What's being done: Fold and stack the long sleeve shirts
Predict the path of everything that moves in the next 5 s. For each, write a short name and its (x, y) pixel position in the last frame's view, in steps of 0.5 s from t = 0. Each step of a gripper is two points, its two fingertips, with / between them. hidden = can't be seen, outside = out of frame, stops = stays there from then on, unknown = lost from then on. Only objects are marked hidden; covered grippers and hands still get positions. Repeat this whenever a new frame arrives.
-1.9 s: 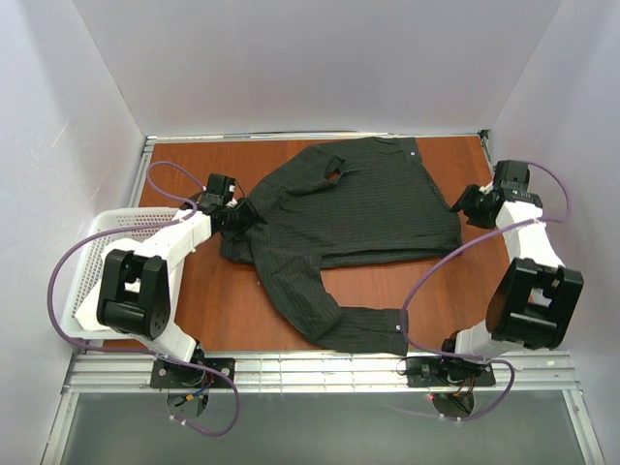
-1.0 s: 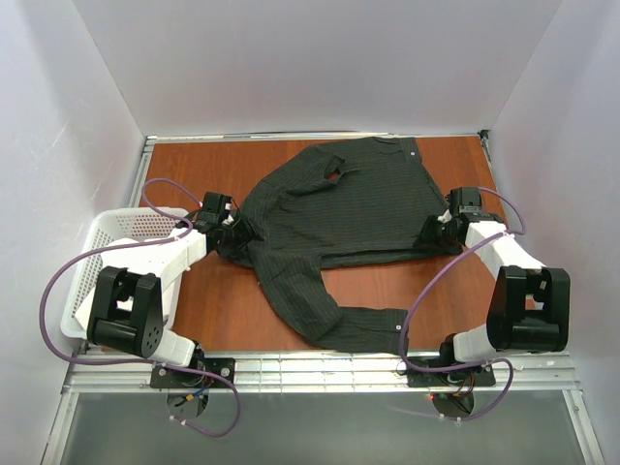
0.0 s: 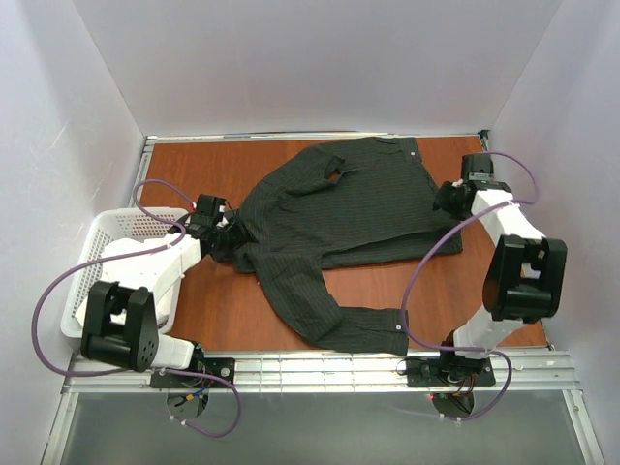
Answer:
left gripper: (256, 241)/(239, 260) (251, 254)/(238, 273) (247, 265)/(237, 283) (250, 265)/(242, 278) (250, 260)/(243, 269) (247, 250)/(240, 257) (243, 240)/(238, 245) (238, 241)/(234, 246) stops
right gripper: (433, 208)/(449, 218) (436, 231)/(450, 243) (439, 250)/(451, 265) (441, 246)/(451, 259) (430, 246)/(438, 260) (409, 250)/(413, 266) (387, 254)/(387, 272) (368, 297)/(372, 314) (354, 325)/(363, 341) (345, 289)/(355, 302) (339, 221)/(347, 230)

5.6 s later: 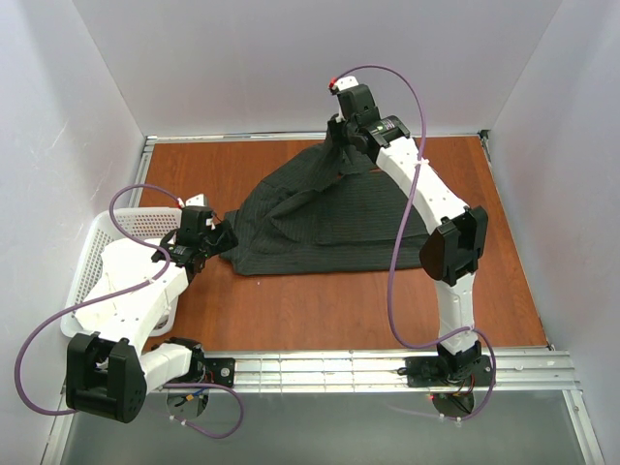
dark pinstriped long sleeve shirt: (343, 214) (343, 214) (344, 214) (345, 214) (345, 215) (342, 220) (335, 233) stops
left gripper: (237, 241)/(233, 246) (265, 230)/(259, 237) (288, 237)/(280, 243) (282, 245)/(272, 253) (276, 249)/(265, 258) (266, 254)/(255, 263) (257, 268)/(245, 277) (261, 259)/(248, 271) (256, 246)/(246, 256) (252, 232)/(244, 240) (251, 230)/(244, 238)
right gripper: (331, 135)/(337, 139) (327, 152)/(333, 156) (345, 174)/(354, 181) (386, 192)/(386, 208) (427, 239)/(435, 254) (437, 245)/(444, 255) (437, 252)/(444, 261) (409, 254)/(423, 267) (395, 238)/(409, 250) (382, 221)/(394, 233) (374, 217)/(385, 229)

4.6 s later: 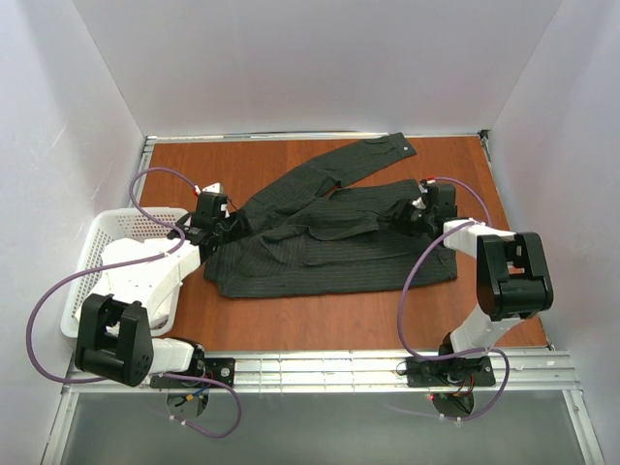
left gripper: (251, 230)/(243, 237) (252, 230)/(244, 238) (252, 231)/(245, 239) (253, 232)/(245, 239) (252, 233)/(244, 240) (253, 235)/(245, 242) (258, 239)/(251, 247) (261, 238)/(255, 246) (261, 238)/(254, 247) (261, 238)/(253, 247) (256, 249)/(245, 261)
right gripper: (379, 218)/(391, 230) (373, 217)/(383, 228) (366, 216)/(375, 227) (362, 212)/(369, 222) (366, 194)/(371, 202) (369, 175)/(373, 182) (368, 152)/(371, 159) (362, 140)/(365, 146) (364, 141)/(366, 147) (366, 141)/(368, 148) (373, 181)/(376, 188)

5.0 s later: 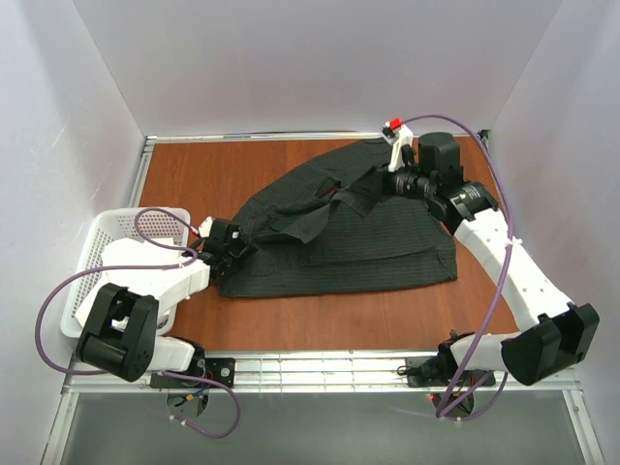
left gripper: (256, 249)/(245, 261) (248, 252)/(237, 266) (247, 251)/(236, 266) (251, 237)/(239, 251) (260, 226)/(245, 238) (267, 244)/(251, 250) (265, 248)/(250, 254) (263, 248)/(249, 254) (262, 247)/(248, 253) (273, 247)/(258, 254) (283, 252)/(267, 260)
right gripper: (373, 181)/(376, 188) (386, 233)/(389, 240) (406, 233)/(411, 240) (416, 254)/(425, 262) (426, 262)/(439, 273) (422, 271)/(433, 282) (424, 271)/(432, 280) (433, 252)/(440, 260) (437, 235)/(449, 245) (423, 231)/(440, 244) (412, 238)/(429, 253)

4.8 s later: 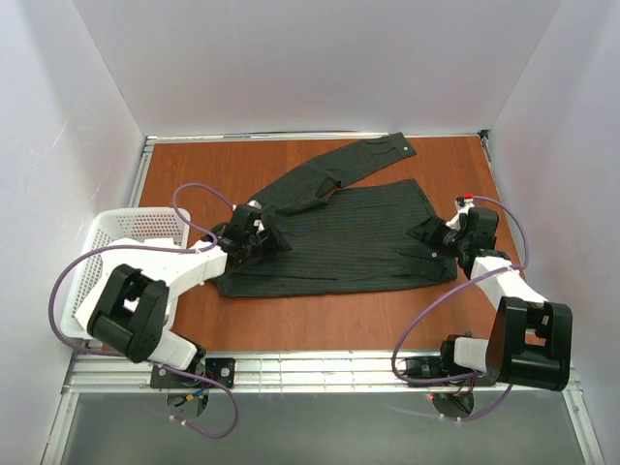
dark pinstriped long sleeve shirt: (335, 233) (333, 232) (333, 233) (332, 242) (331, 250) (331, 253) (331, 256) stops
left gripper: (292, 248)/(275, 255) (271, 258)/(255, 268) (263, 260)/(247, 270) (258, 272)/(242, 281) (263, 279)/(248, 288) (274, 280)/(259, 289) (285, 281)/(269, 290) (282, 231)/(267, 239) (300, 201)/(288, 207) (289, 194)/(276, 202) (277, 219)/(263, 228)
right gripper: (406, 232)/(425, 248) (421, 245)/(435, 260) (387, 251)/(393, 268) (377, 268)/(377, 283) (365, 277)/(365, 289) (340, 276)/(344, 285) (316, 275)/(323, 281) (341, 220)/(343, 232) (347, 244)/(352, 260) (356, 260)/(361, 274) (378, 244)/(386, 257)

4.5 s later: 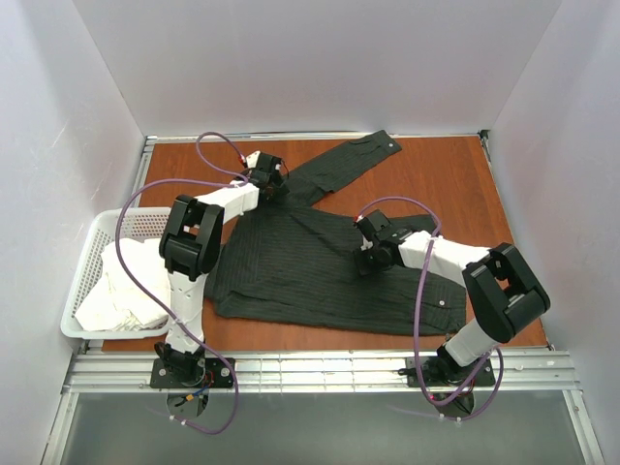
left gripper: (289, 194)/(276, 202) (277, 219)/(263, 228) (265, 244)/(250, 254) (260, 234)/(244, 243) (259, 201)/(243, 208) (255, 206)/(238, 215) (250, 206)/(233, 218) (249, 208)/(237, 216) (252, 209)/(245, 214) (253, 209)/(247, 214) (244, 211)/(239, 216)
right gripper: (356, 260)/(361, 274) (378, 244)/(386, 257) (400, 228)/(410, 240) (419, 213)/(433, 223) (434, 200)/(452, 207) (432, 205)/(451, 212) (428, 212)/(447, 220) (424, 212)/(440, 221) (422, 209)/(432, 217) stops

